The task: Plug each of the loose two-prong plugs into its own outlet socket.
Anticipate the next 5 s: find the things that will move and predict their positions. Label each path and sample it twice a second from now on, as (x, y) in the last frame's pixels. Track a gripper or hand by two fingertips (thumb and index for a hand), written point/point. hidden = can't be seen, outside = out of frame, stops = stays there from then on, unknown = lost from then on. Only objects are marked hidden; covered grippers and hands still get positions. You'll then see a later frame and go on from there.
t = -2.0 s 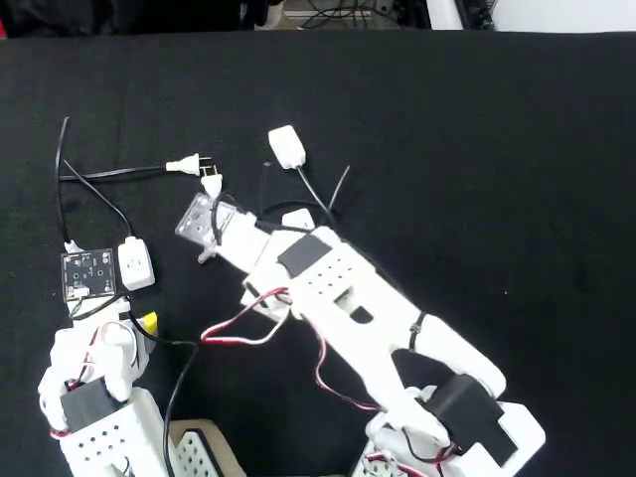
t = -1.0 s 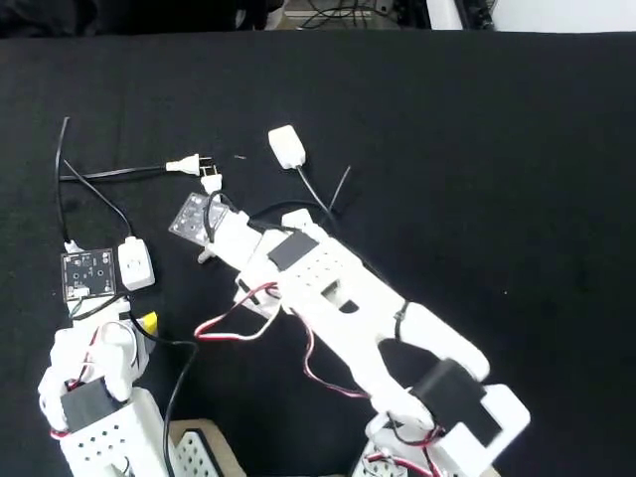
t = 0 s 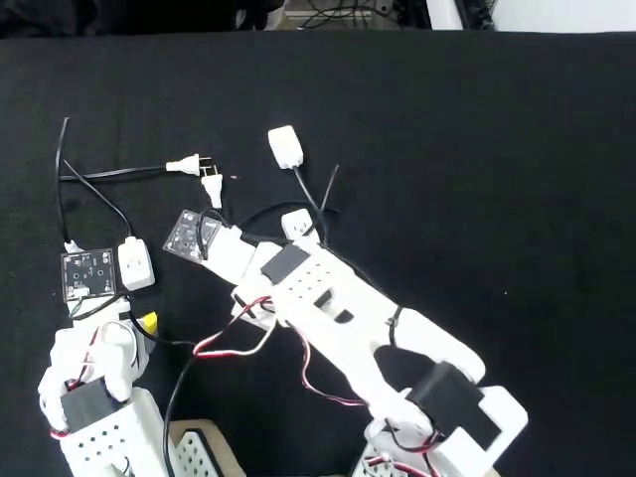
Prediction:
white outlet socket with black cord: (287, 147) (287, 147) (296, 143) (298, 141) (300, 139) hidden hidden (300, 139) stops
right gripper: (261, 277)/(271, 259) (264, 261)/(275, 244) (301, 231)/(314, 215) (333, 213)/(347, 198) (366, 196)/(380, 182) (324, 183)/(330, 165) (323, 177)/(329, 159) (369, 171)/(371, 150) (370, 175)/(373, 153) (372, 179)/(376, 155) (373, 176)/(377, 149)

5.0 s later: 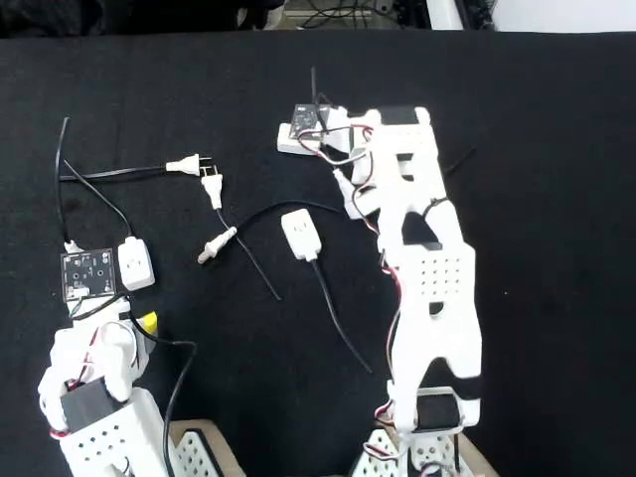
white outlet socket with black cord: (300, 139) (300, 139) (300, 139) (300, 139) (300, 139) (302, 139) (304, 138) (307, 137) (374, 163) (440, 188) (467, 199)
right gripper: (373, 176)/(377, 149) (384, 156)/(390, 129) (384, 160)/(390, 133) (385, 160)/(391, 137) (387, 155)/(391, 141) (390, 149)/(393, 139) (393, 143)/(396, 135) (396, 138)/(399, 130) (428, 136)/(433, 130) (459, 135)/(467, 129) (477, 158)/(486, 154)
human hand: outside (475, 473)/(487, 459) outside outside (417, 473)/(467, 463) outside outside outside outside outside outside

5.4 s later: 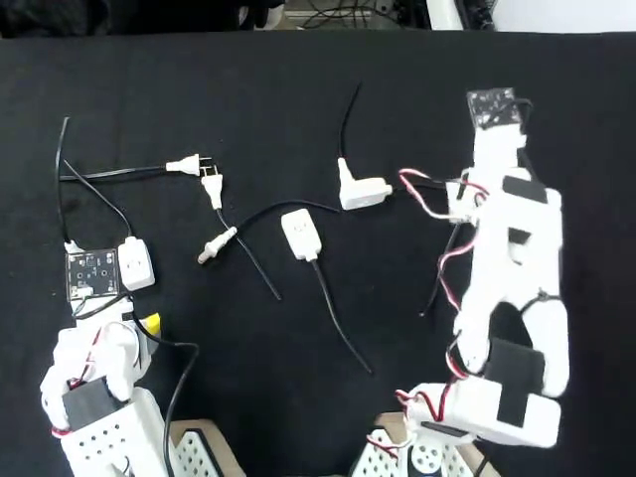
white outlet socket with black cord: (467, 199) hidden hidden hidden hidden (259, 296) (263, 295) (263, 295) (251, 306) (237, 320) hidden
left gripper: (125, 323)/(157, 315) (125, 323)/(157, 315) (125, 323)/(157, 315) (125, 323)/(157, 315) (125, 323)/(156, 315) (113, 316)/(152, 306) (140, 281)/(208, 273) (219, 280)/(273, 278) (235, 296)/(269, 306) (234, 313)/(246, 336) (151, 293)/(165, 316)
right gripper: (484, 189)/(494, 188) (482, 186)/(492, 185) (480, 183)/(490, 183) (448, 166)/(458, 164) (340, 224)/(349, 218) (271, 289)/(290, 273) (398, 261)/(426, 254) (448, 238)/(476, 238) (452, 234)/(480, 235) stops

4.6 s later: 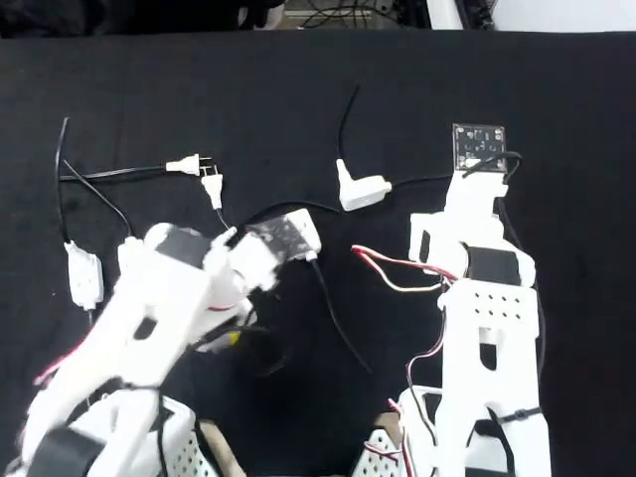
white outlet socket with black cord: (233, 312) hidden (152, 204) hidden hidden hidden (227, 323) (219, 313) stops
left gripper: (221, 314)/(236, 338) (134, 288)/(147, 310) (107, 202)/(142, 221) (159, 286)/(180, 308) (202, 354)/(215, 385) (205, 340)/(229, 382) (198, 308)/(231, 338) (158, 294)/(208, 310) (102, 298)/(157, 288) (124, 314)/(181, 315) (136, 314)/(191, 323)
right gripper: (452, 233)/(480, 234) (452, 233)/(480, 234) (452, 233)/(480, 234) (452, 233)/(480, 234) (452, 233)/(480, 234) (450, 233)/(478, 234) (447, 233)/(475, 234) (392, 241)/(418, 234) (277, 258)/(299, 235) (256, 261)/(275, 236) (250, 271)/(266, 247)

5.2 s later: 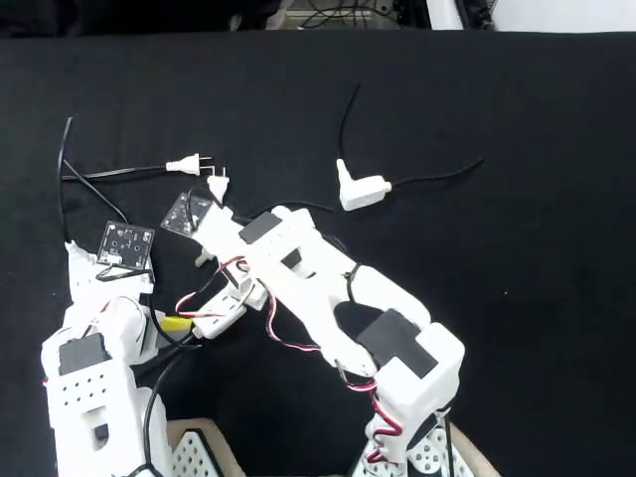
white two-prong plug with black cord: (218, 189) (212, 202) (212, 202) hidden hidden hidden (235, 202) stops
white two-prong plug with black cord: (214, 249) (214, 249) (214, 249) (214, 249) (212, 256) (224, 259) (279, 261) (316, 285) (323, 321) (327, 336) (326, 333)
right gripper: (248, 273)/(261, 253) (276, 252)/(289, 230) (251, 245)/(267, 223) (232, 228)/(260, 220) (226, 231)/(245, 228) (231, 234)/(244, 231) (270, 241)/(283, 235) (300, 268)/(312, 261) (308, 305)/(321, 298) (313, 320)/(325, 313) (312, 317)/(324, 310)

